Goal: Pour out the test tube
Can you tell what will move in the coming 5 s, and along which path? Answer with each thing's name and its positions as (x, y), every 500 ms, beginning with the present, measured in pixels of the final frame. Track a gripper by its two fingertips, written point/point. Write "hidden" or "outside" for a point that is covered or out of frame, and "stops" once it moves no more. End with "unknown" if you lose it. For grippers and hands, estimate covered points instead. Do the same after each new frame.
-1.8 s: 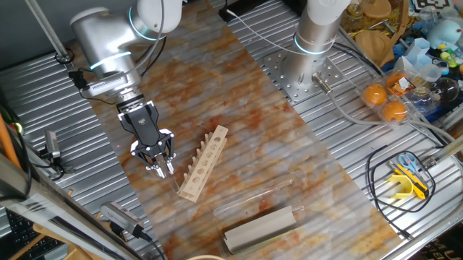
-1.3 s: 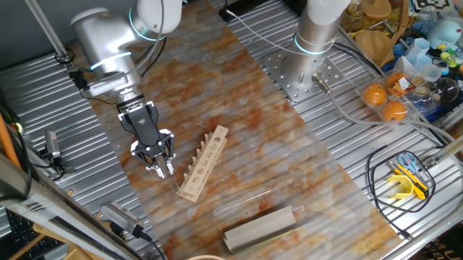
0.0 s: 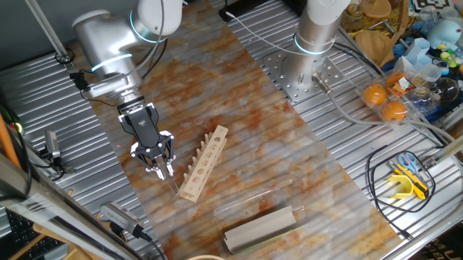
clear glass test tube: (167, 176) (166, 175) (165, 173) (165, 170) (164, 167) (164, 165) (165, 161) (166, 157) hidden hidden hidden
gripper: (171, 177)/(167, 179) (171, 176)/(167, 179) (168, 173)/(164, 175) (166, 170)/(161, 172) (164, 164)/(159, 167) (162, 156)/(158, 158) (162, 150)/(158, 152) (163, 148)/(159, 150) (165, 145)/(161, 147) (170, 140)/(165, 143) (174, 140)/(170, 143)

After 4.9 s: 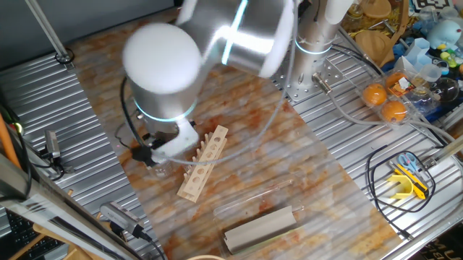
clear glass test tube: hidden hidden hidden hidden (186, 144) (188, 144) (190, 143) (194, 143) (199, 143) (203, 145) (203, 147)
gripper: (173, 140)/(168, 142) (177, 140)/(173, 143) (180, 140)/(176, 143) (185, 140)/(181, 142) (188, 138)/(184, 141) (188, 137)/(185, 140) (189, 137)/(185, 140) (190, 137)/(187, 140) (195, 136)/(191, 139) (197, 140)/(194, 143) (196, 140)/(193, 143)

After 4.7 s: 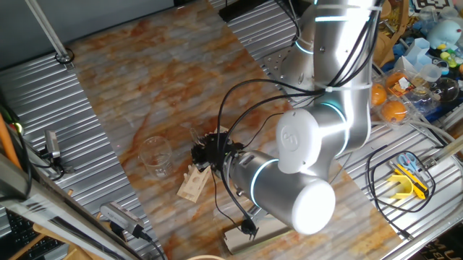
clear glass test tube: (203, 146) (203, 147) (202, 149) (202, 150) (203, 153) (203, 155) (204, 157) (204, 159) (205, 161) stops
gripper: (197, 140)/(194, 143) (196, 141)/(192, 144) (195, 141)/(192, 144) (196, 144)/(193, 147) (197, 148)/(194, 151) (197, 150)/(194, 153) (197, 149)/(194, 152) (198, 151)/(194, 154) (199, 154)/(195, 157) stops

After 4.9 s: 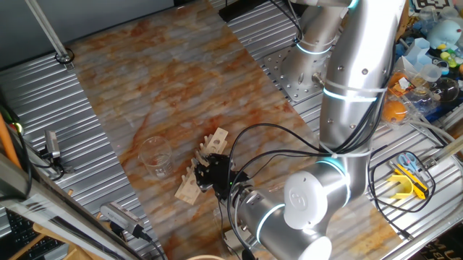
gripper: (199, 156)/(196, 159) (200, 157)/(197, 160) (200, 157)/(197, 160) (201, 157)/(198, 160) (201, 157)/(198, 160) (202, 157)/(197, 161) (203, 157)/(197, 162) (208, 153)/(193, 165) (209, 151)/(194, 164) (211, 147)/(195, 160) (207, 141)/(191, 154)

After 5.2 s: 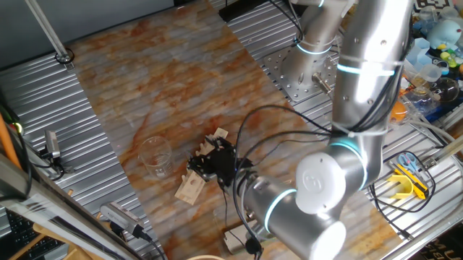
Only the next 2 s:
gripper: (204, 138)/(187, 150) (196, 126)/(179, 138) (188, 116)/(176, 122) (178, 111)/(178, 111) (177, 109)/(177, 109)

